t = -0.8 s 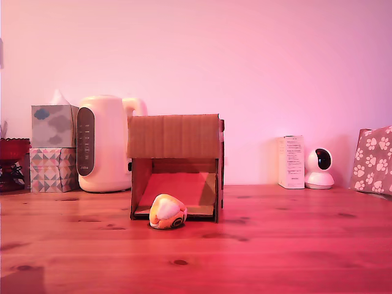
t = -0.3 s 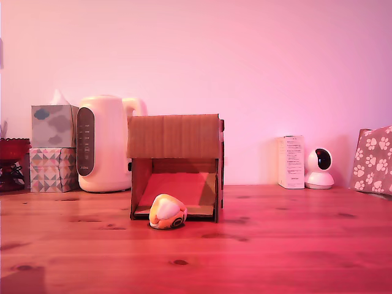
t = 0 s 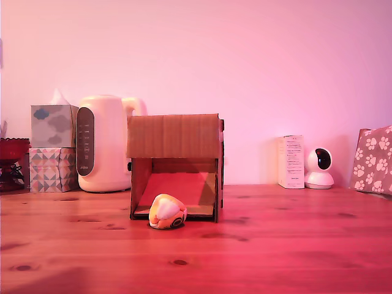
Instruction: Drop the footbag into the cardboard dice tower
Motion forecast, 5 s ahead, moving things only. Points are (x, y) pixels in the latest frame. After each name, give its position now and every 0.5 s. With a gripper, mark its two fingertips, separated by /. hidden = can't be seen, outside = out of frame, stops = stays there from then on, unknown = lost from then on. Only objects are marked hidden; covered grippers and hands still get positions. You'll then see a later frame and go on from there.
orange and white footbag: (168, 212) (168, 212) (168, 212) (168, 212) (168, 212) (168, 212) (168, 212) (165, 212) (168, 213) (156, 182) (151, 103)
black robot gripper: outside outside (61, 86)/(63, 88) (123, 143)/(125, 144) (138, 169)/(161, 166) (145, 190)/(187, 185) (144, 206)/(181, 206) (152, 211)/(170, 213) (155, 212)/(167, 213) (144, 178)/(155, 177) (139, 98)/(149, 96)

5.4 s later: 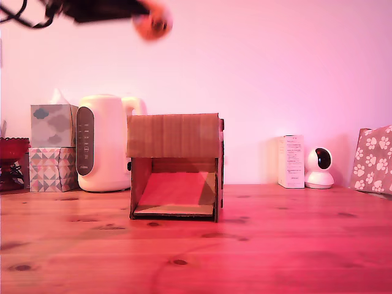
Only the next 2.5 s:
orange and white footbag: (153, 20) (184, 38) (186, 75) (174, 161) (165, 206) (161, 212)
black robot gripper: (141, 15)/(149, 12) (175, 36)/(183, 34) (179, 72)/(186, 71) (173, 93)/(188, 89) (171, 85)/(186, 80) (171, 72)/(177, 70)

